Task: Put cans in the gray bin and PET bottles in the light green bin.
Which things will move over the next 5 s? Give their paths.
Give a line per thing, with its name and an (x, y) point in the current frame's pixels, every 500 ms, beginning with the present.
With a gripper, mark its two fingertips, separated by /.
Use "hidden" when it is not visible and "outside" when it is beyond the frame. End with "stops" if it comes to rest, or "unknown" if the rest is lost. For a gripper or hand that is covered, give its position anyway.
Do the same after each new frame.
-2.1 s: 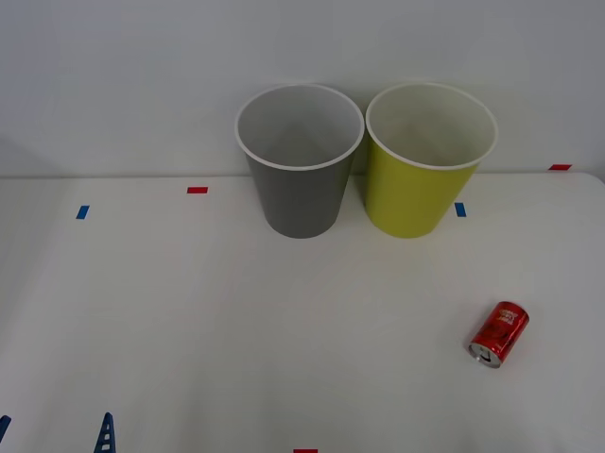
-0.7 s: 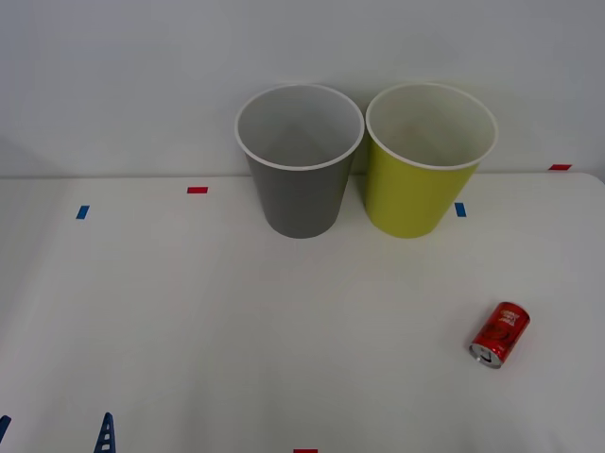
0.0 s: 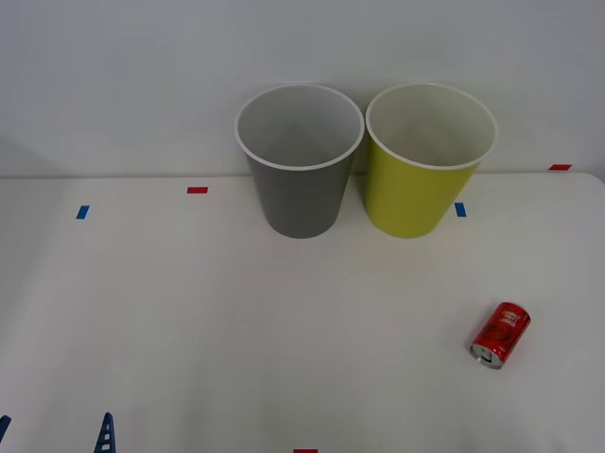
robot's right gripper: outside outside outside outside (542, 406)/outside (545, 376)/outside (542, 358)/(602, 404) (536, 346)/(588, 401) (512, 318)/(556, 378) (508, 311)/(565, 362) (522, 298)/(585, 335)

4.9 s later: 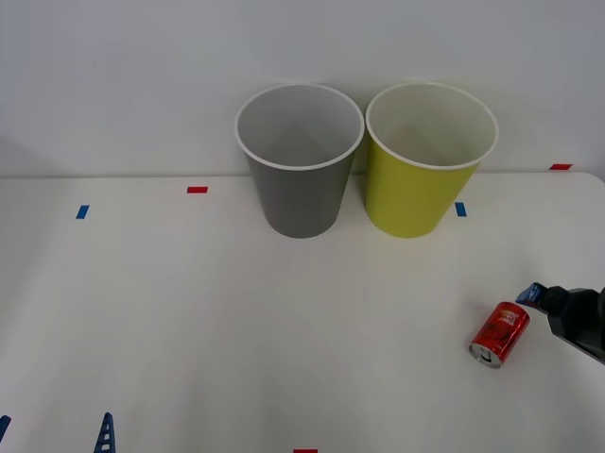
red soda can: (499, 334) (499, 334) (499, 334) (499, 334) (499, 334) (499, 334) (499, 334) (504, 337) (508, 340) (515, 335) (527, 321)
robot's right gripper: (521, 298)/(585, 336) (512, 307)/(572, 347) (516, 308)/(576, 348) (502, 307)/(560, 344) (488, 308)/(542, 347) (478, 308)/(530, 345) (477, 312)/(529, 348) (493, 324)/(513, 337) (500, 329)/(502, 331) (505, 323)/(508, 324) (515, 308)/(517, 309)

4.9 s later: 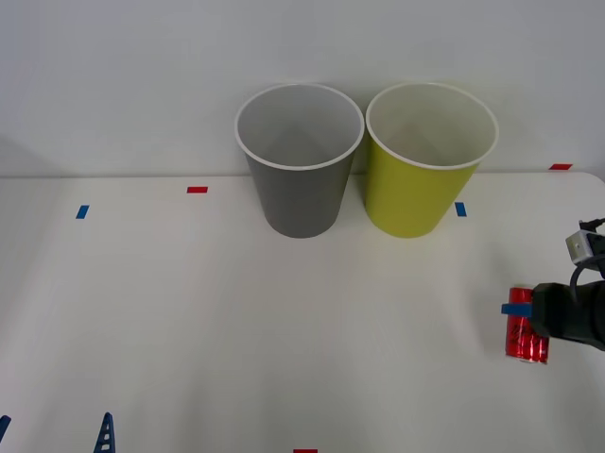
red soda can: (528, 325) (519, 296) (490, 259) (451, 186) (412, 113) (378, 58) (348, 43) (328, 40) (310, 45) (301, 72) hidden
robot's right gripper: (515, 311)/(517, 311) (502, 281)/(504, 281) (472, 244)/(474, 244) (435, 158)/(437, 158) (390, 85)/(391, 85) (362, 35)/(365, 35) (329, 21)/(331, 21) (309, 23)/(311, 22) (289, 27)/(291, 26) (278, 31)/(290, 27) (254, 41)/(314, 17)

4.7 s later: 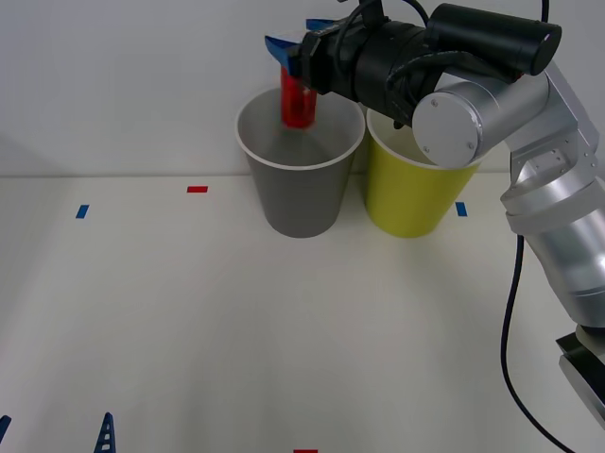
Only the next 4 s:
robot's right gripper: (266, 35)/(301, 22) (255, 41)/(316, 16) (293, 15)/outside (362, 47)/(435, 30) (417, 136)/(487, 120) (449, 204)/(518, 191) (485, 264)/(557, 252) (520, 320)/(602, 308) (558, 358)/outside

